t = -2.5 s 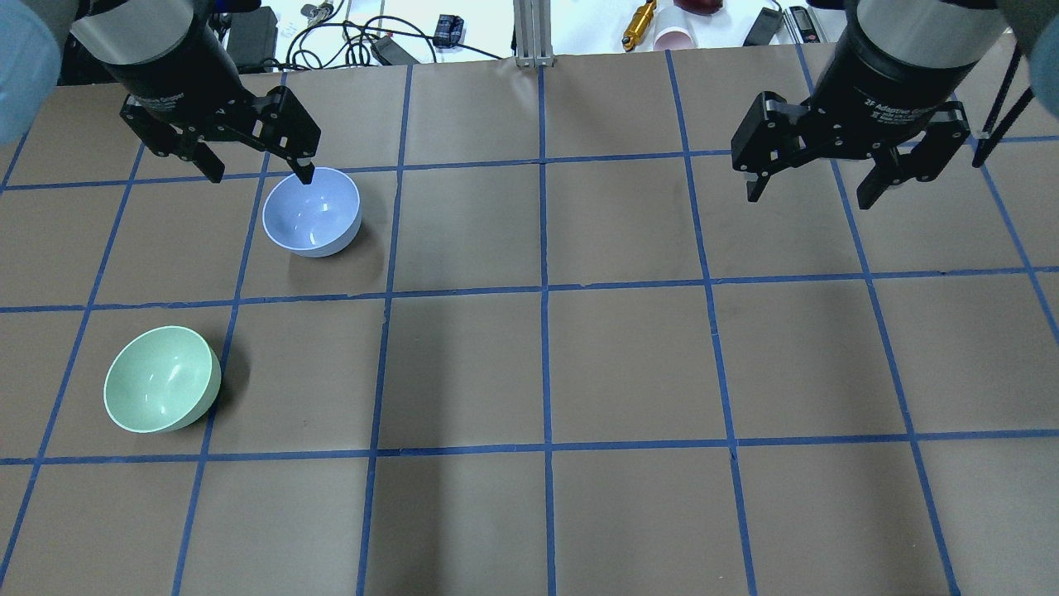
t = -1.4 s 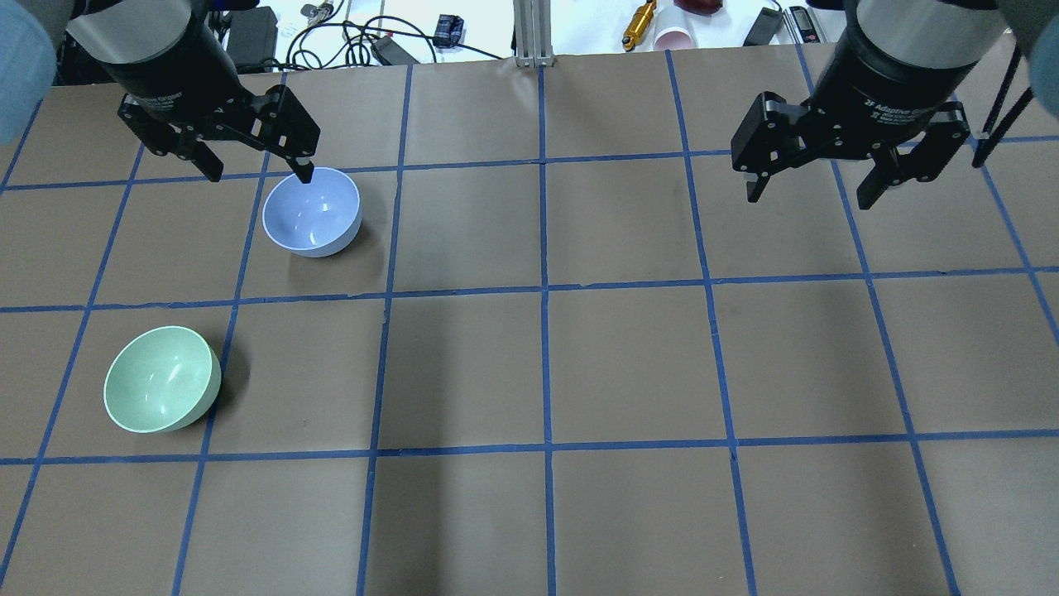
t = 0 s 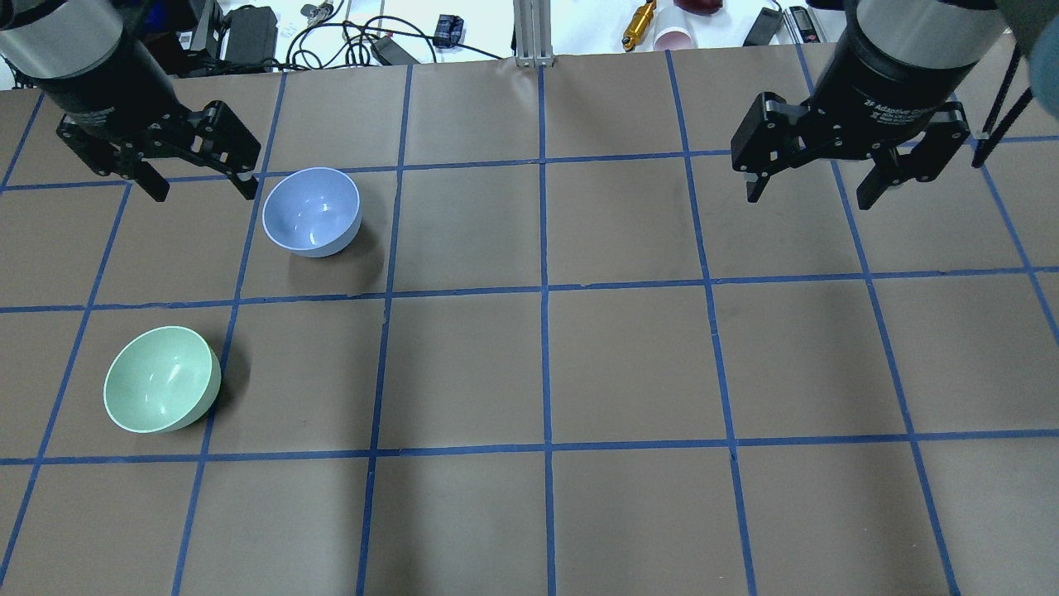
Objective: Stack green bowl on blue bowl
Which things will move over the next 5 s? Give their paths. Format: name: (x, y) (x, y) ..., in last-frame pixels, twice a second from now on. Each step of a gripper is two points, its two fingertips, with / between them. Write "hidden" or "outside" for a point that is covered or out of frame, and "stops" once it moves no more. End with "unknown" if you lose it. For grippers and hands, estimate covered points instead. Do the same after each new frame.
robot's left gripper: (138, 214)/(217, 210) (54, 266)/(121, 264) (31, 318)/(93, 314) (64, 351)/(120, 344) (86, 361)/(139, 357) (95, 372)/(145, 370) (101, 385)/(152, 383) (107, 390)/(157, 388) (110, 390)/(159, 388) (113, 390)/(161, 388) (133, 389)/(162, 387)

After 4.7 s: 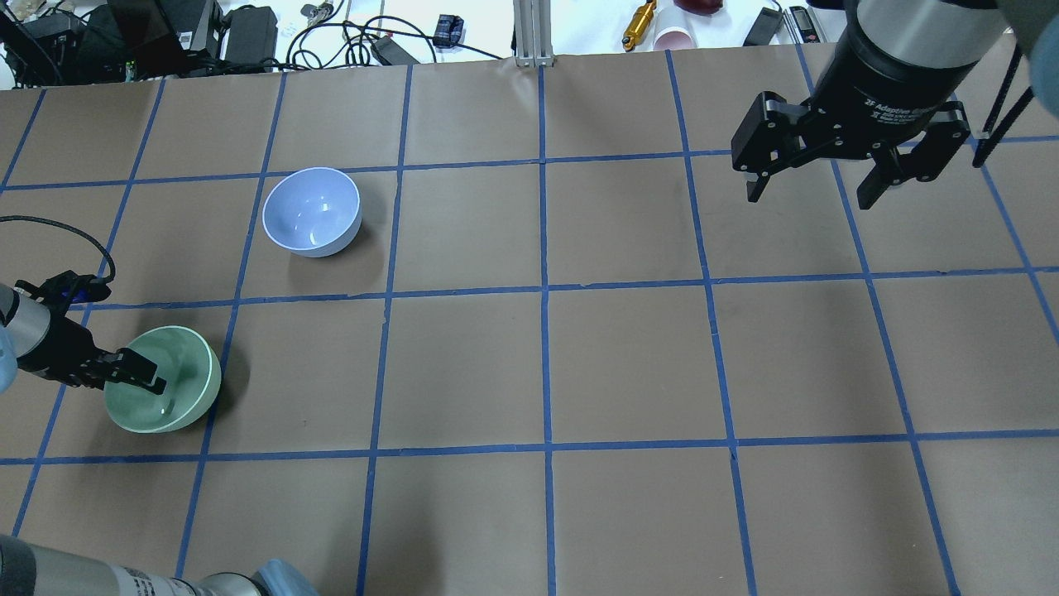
green bowl: (162, 379) (162, 379) (162, 379) (161, 377) (158, 367) (156, 355) (169, 292) (181, 230) (228, 196) (282, 168) (297, 174)
robot's left gripper: (119, 389)/(163, 387) (140, 389)/(158, 388) (145, 388)/(151, 388) (145, 388)/(151, 388) (143, 382)/(149, 382) (128, 360)/(133, 359) (125, 289)/(129, 288) (168, 227)/(173, 227) (229, 188)/(233, 186) (263, 189)/(267, 187) (270, 198)/(274, 197)

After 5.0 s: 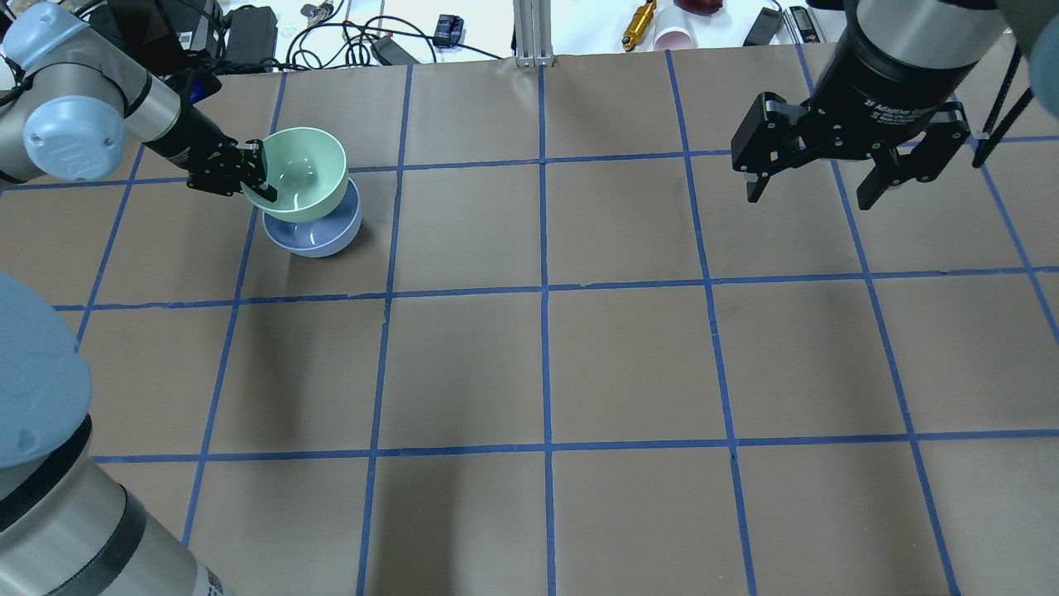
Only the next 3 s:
green bowl: (296, 174) (300, 178) (300, 185) (306, 204) stops
robot's left gripper: (269, 198)/(274, 196) (271, 200)/(276, 198) (269, 199)/(274, 197) (252, 200)/(281, 190) (237, 187)/(288, 169) (253, 172)/(317, 167) (250, 181)/(327, 182)

